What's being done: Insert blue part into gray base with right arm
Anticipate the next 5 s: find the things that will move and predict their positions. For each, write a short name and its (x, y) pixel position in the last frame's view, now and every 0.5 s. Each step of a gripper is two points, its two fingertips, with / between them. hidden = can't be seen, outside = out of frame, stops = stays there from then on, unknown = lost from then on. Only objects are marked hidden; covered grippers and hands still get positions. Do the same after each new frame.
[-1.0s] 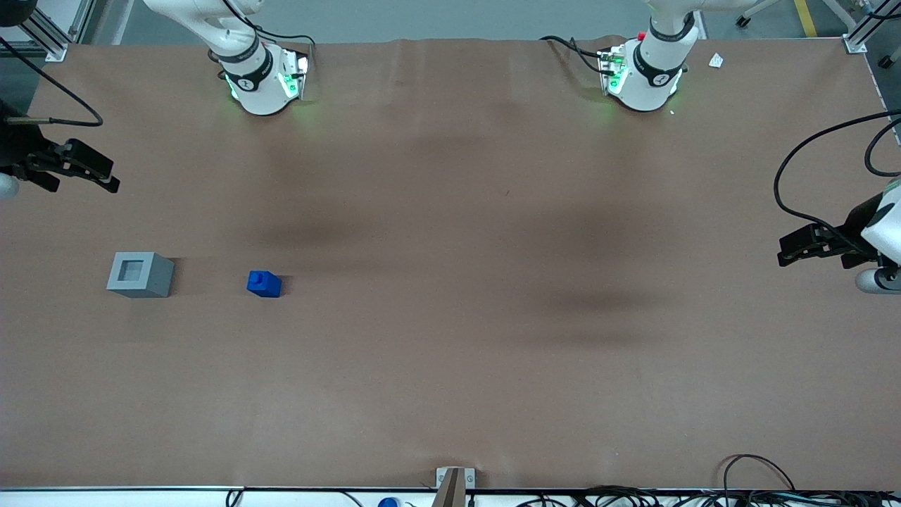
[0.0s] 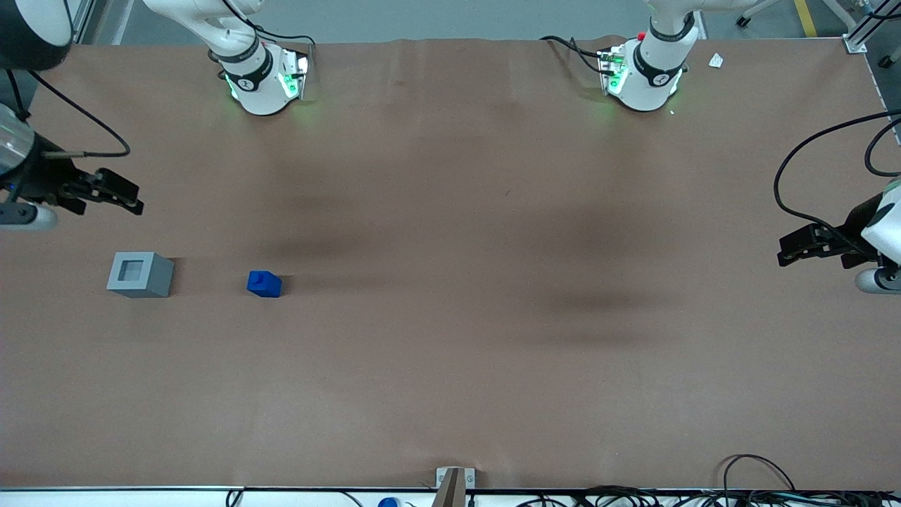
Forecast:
blue part: (263, 283) (263, 283) (263, 283) (263, 283) (263, 283) (262, 285) (249, 295) (208, 296) (151, 277) (118, 267) (115, 265)
gripper: (88, 211)/(141, 211) (140, 233)/(188, 233) (192, 247)/(233, 246) (223, 262)/(260, 260) (240, 269)/(270, 268) (248, 274)/(271, 273) (238, 285)/(258, 285) (192, 285)/(213, 287) (129, 262)/(151, 263) (102, 254)/(123, 256) (98, 252)/(119, 254)

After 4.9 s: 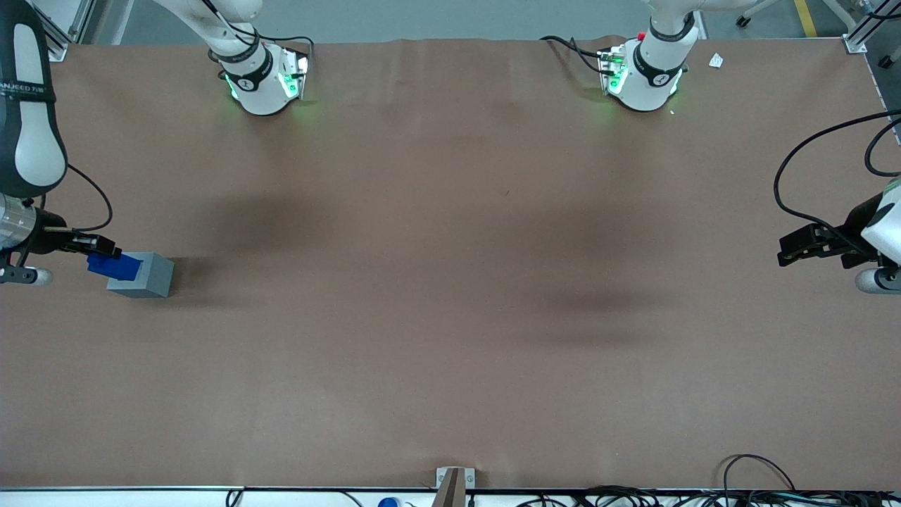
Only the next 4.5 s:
gripper: (98, 252)/(118, 254) (103, 256)/(123, 258) (97, 253)/(117, 254) (104, 253)/(124, 253) (102, 254)/(122, 253) (98, 256)/(119, 255) (100, 259)/(121, 258) (84, 259)/(123, 256) (68, 246)/(111, 247) (58, 215)/(107, 218)

